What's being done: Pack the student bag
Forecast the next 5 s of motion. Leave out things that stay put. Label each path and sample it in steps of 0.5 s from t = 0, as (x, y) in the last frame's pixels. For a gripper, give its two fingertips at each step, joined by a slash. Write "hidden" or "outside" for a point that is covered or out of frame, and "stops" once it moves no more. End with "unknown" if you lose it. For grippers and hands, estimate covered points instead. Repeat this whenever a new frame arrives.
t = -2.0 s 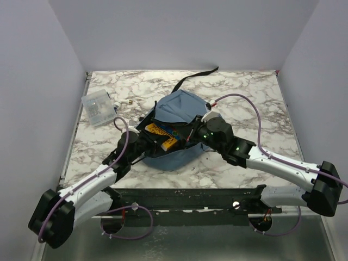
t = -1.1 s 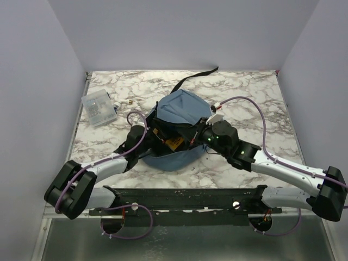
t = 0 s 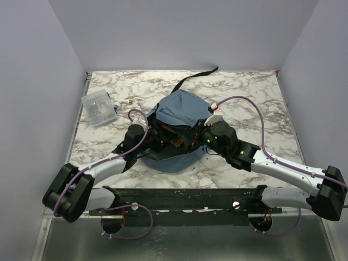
robot's left gripper: (171, 142)/(177, 135) (161, 149)/(168, 145) (135, 150)/(147, 147) (156, 150)/(166, 149) (196, 145)/(205, 149) (196, 152)/(200, 154) (194, 153)/(199, 155) (193, 151)/(199, 155) (195, 155)/(196, 156) (198, 159)/(198, 159) (195, 164)/(195, 164)
robot's right gripper: (182, 132)/(184, 132) (182, 140)/(195, 135) (189, 145)/(201, 147) (204, 141)/(214, 147) (206, 143)/(215, 148) (206, 149)/(213, 153) (205, 149)/(212, 153) (203, 151)/(210, 155) (203, 150)/(210, 154) (198, 151)/(204, 158) (195, 155)/(195, 156)

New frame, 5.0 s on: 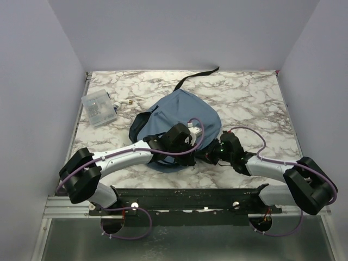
blue backpack: (177, 130) (186, 130) stops
robot's left gripper: (195, 164)/(195, 164) (164, 151)/(164, 151) (180, 156)/(187, 160) (165, 157)/(175, 152) (167, 158)/(175, 151) (167, 155)/(176, 151) (180, 164)/(187, 164) (187, 151)/(193, 155) (185, 157)/(193, 163) (186, 156)/(186, 156) (184, 157)/(184, 157)
robot's right gripper: (195, 155)/(195, 156) (216, 143)/(216, 143) (214, 146)/(218, 148) (211, 149)/(216, 153) (198, 162)/(200, 165) (193, 152)/(193, 152) (192, 150)/(192, 150) (195, 151)/(195, 151) (194, 152)/(194, 152) (196, 152)/(197, 154) (208, 141)/(219, 146)

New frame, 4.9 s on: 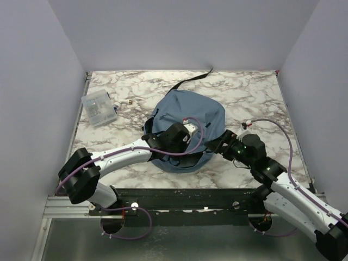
robot's left gripper: (183, 155)/(183, 155) (186, 161)/(187, 162) (186, 163)/(188, 165) (186, 165)/(188, 167) (182, 162)/(191, 169) (187, 158)/(198, 167) (201, 162)/(210, 164) (205, 159)/(209, 160) (200, 159)/(211, 161) (203, 160)/(208, 161) (205, 159)/(205, 159)
robot's right gripper: (206, 143)/(216, 148) (211, 144)/(222, 150) (209, 150)/(212, 152) (205, 150)/(205, 150) (201, 152)/(202, 153) (203, 136)/(208, 139) (216, 134)/(224, 141) (214, 139)/(223, 145) (212, 147)/(215, 149) (212, 148)/(214, 150) (210, 146)/(215, 150)

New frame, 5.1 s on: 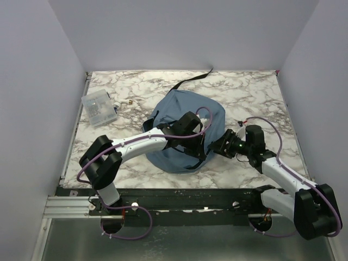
blue backpack: (185, 130) (187, 130) (189, 130) (190, 130) (192, 130) (196, 130) stops
robot's left gripper: (205, 159)/(205, 159) (201, 163)/(201, 163) (180, 164)/(180, 164) (204, 164)/(204, 164) (211, 168)/(211, 168) (176, 160)/(176, 160) (206, 166)/(206, 166) (214, 174)/(214, 174) (203, 158)/(207, 159) (202, 161)/(205, 162) (203, 171)/(206, 172)
robot's right gripper: (209, 146)/(214, 150) (209, 149)/(209, 149) (220, 143)/(220, 143) (216, 149)/(223, 154) (215, 158)/(219, 162) (228, 150)/(228, 150) (229, 144)/(236, 149) (217, 159)/(220, 163) (214, 158)/(214, 158) (213, 152)/(214, 153) (215, 161)/(220, 166)

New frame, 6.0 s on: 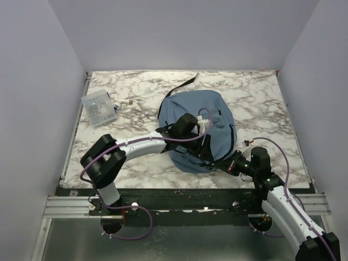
robot's left gripper: (208, 158)/(213, 160) (204, 167)/(210, 170) (208, 169)/(210, 170) (207, 168)/(207, 168) (187, 167)/(187, 167) (206, 167)/(206, 167) (197, 163)/(197, 163) (175, 157)/(175, 157) (203, 159)/(203, 159) (199, 158)/(204, 160) (171, 164)/(181, 155)
robot's right gripper: (215, 165)/(215, 165) (215, 165)/(215, 165) (214, 165)/(214, 165) (215, 165)/(215, 165) (225, 156)/(225, 156) (216, 153)/(222, 159) (221, 153)/(221, 153) (226, 149)/(226, 149) (220, 147)/(230, 154) (215, 160)/(221, 170) (205, 165)/(207, 167)

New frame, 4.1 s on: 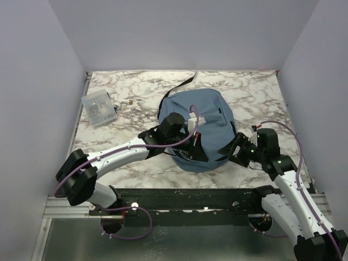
robot's left gripper: (208, 160)/(208, 160) (188, 158)/(196, 159) (172, 162)/(181, 152) (178, 153)/(181, 149) (173, 151)/(173, 151) (171, 152)/(171, 152) (168, 154)/(173, 151) (162, 150)/(164, 146) (164, 150)/(164, 150) (168, 150)/(168, 150) (174, 156)/(174, 156)
robot's right gripper: (219, 151)/(229, 158) (213, 156)/(218, 166) (202, 171)/(203, 172) (188, 175)/(194, 177) (185, 185)/(193, 182) (177, 171)/(182, 168) (172, 167)/(173, 166) (170, 173)/(171, 172) (174, 175)/(180, 172) (190, 172)/(201, 182) (198, 170)/(203, 182)

